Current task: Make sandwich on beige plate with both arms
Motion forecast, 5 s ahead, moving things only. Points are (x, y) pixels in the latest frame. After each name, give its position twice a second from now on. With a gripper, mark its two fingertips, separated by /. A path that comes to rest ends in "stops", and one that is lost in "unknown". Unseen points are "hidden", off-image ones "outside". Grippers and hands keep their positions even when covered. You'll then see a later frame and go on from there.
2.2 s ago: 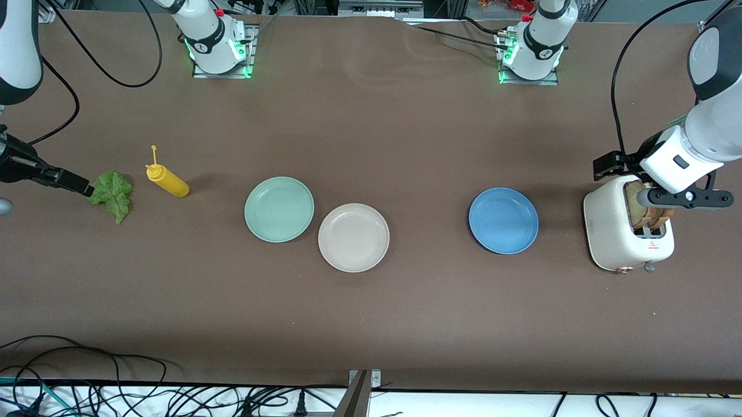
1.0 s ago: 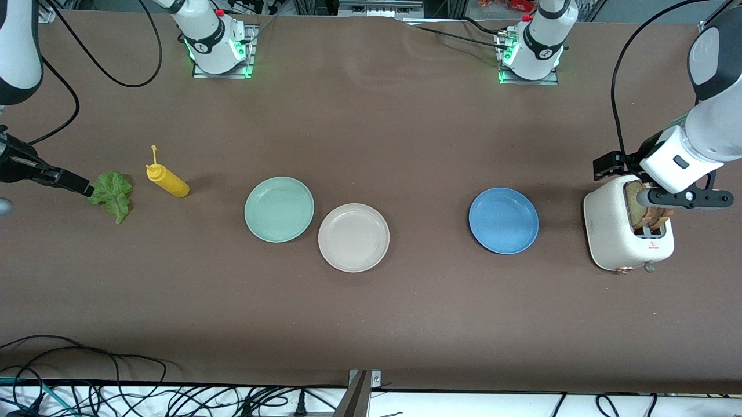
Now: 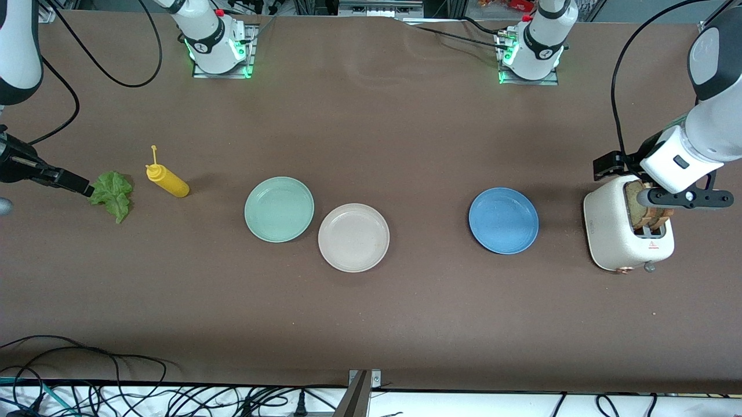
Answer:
robot's left gripper: (597, 176)/(641, 178) (598, 176)/(642, 178) (600, 175)/(644, 178) (600, 175)/(644, 179) (600, 175)/(644, 179) (607, 176)/(651, 179) (625, 181)/(668, 181) (626, 187)/(667, 187) (620, 197)/(659, 198) stops

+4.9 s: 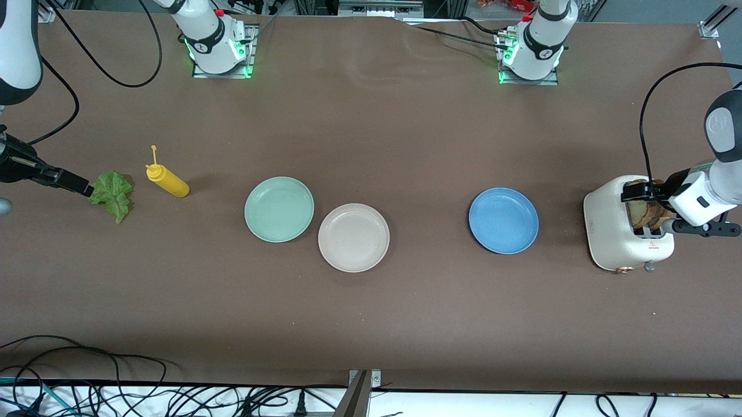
slice of bread: (639, 205) (639, 205) (639, 205) (639, 205) (638, 205) (648, 203) (660, 198) (612, 194) (516, 194) (444, 199) (379, 205)
robot's left gripper: (623, 197)/(661, 200) (619, 195)/(656, 198) (621, 195)/(656, 198) (628, 196)/(645, 197) (638, 197)/(642, 197) (650, 196)/(654, 197) (686, 183)/(689, 184) (633, 178)/(636, 179) (517, 186)/(518, 187) (445, 192)/(446, 193) (391, 205)/(392, 205)
robot's right gripper: (52, 182)/(90, 192) (52, 182)/(90, 192) (52, 182)/(90, 192) (52, 182)/(90, 192) (52, 182)/(90, 192) (51, 182)/(90, 192) (51, 182)/(89, 192) (46, 181)/(84, 192) (19, 176)/(54, 191) (49, 195)/(81, 209) (88, 193)/(116, 205)

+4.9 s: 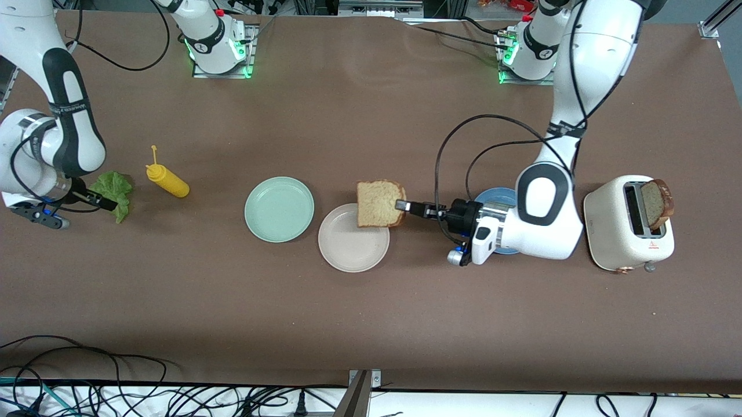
slice of bread: (380, 204) (368, 210) (357, 216) (345, 222) (353, 231) stops
green lettuce leaf: (111, 195) (110, 194) (109, 194) (108, 193) (89, 208) (72, 197) (158, 210) (249, 224) (301, 237) (337, 245) (346, 229)
robot's left gripper: (396, 203)/(397, 203) (359, 206)/(361, 206) (355, 214)/(357, 215) (359, 218)/(361, 220) (376, 231)/(389, 239) (420, 231)/(444, 239) (506, 221)/(539, 227) (584, 218)/(625, 220) (636, 218)/(678, 216) (668, 209)/(708, 208) (659, 209)/(697, 208)
robot's right gripper: (86, 194)/(114, 206) (89, 187)/(116, 200) (99, 188)/(120, 200) (105, 195)/(109, 197) (83, 206)/(87, 208) (63, 196)/(67, 198) (147, 204)/(150, 207) (246, 219)/(247, 222) (304, 232)/(306, 235) (331, 241)/(332, 244) (349, 229)/(351, 231)

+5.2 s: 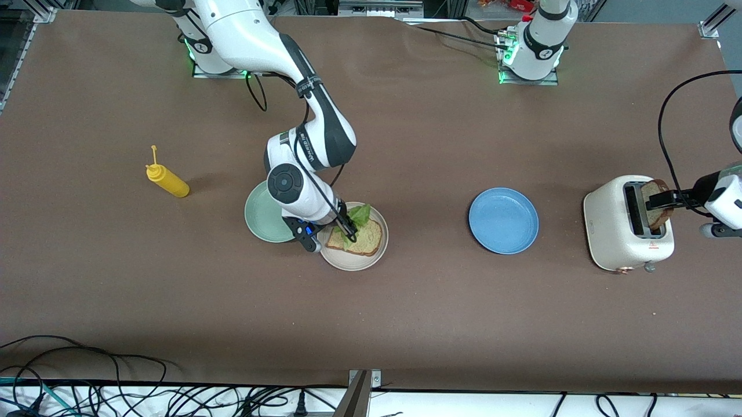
green lettuce leaf: (351, 221) (348, 218) (349, 228) (355, 232) (361, 235) stops
robot's right gripper: (349, 221)/(351, 223) (342, 216)/(345, 218) (345, 226)/(347, 229) (345, 220)/(356, 230) (340, 217)/(362, 237) (316, 227)/(340, 248) (205, 211)/(238, 228) (104, 195)/(145, 205) (79, 205)/(120, 208) (82, 209)/(122, 212) (74, 209)/(114, 213)

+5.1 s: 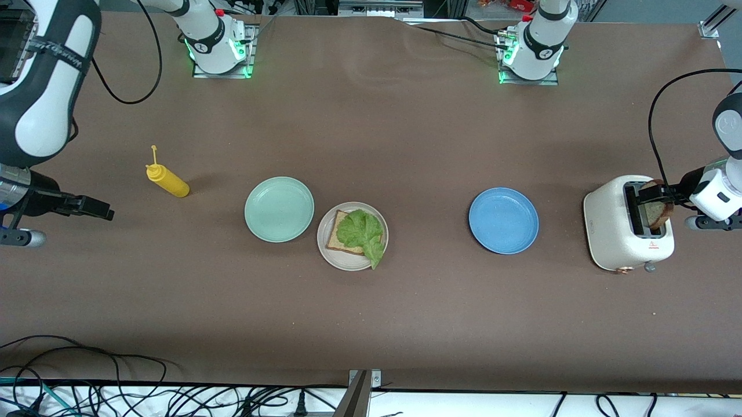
yellow mustard bottle: (167, 180) (167, 180) (167, 180) (167, 180) (167, 180) (167, 180) (167, 180) (167, 180) (167, 180) (169, 179) (164, 195)
robot's right gripper: (72, 211)/(111, 215) (66, 219)/(102, 222) (54, 213)/(92, 214) (57, 211)/(91, 209) (80, 212)/(104, 195) (112, 204)/(124, 174) (130, 195)/(138, 164) (153, 196)/(159, 166) (165, 190)/(171, 161) (174, 189)/(178, 170) (170, 202)/(173, 193)

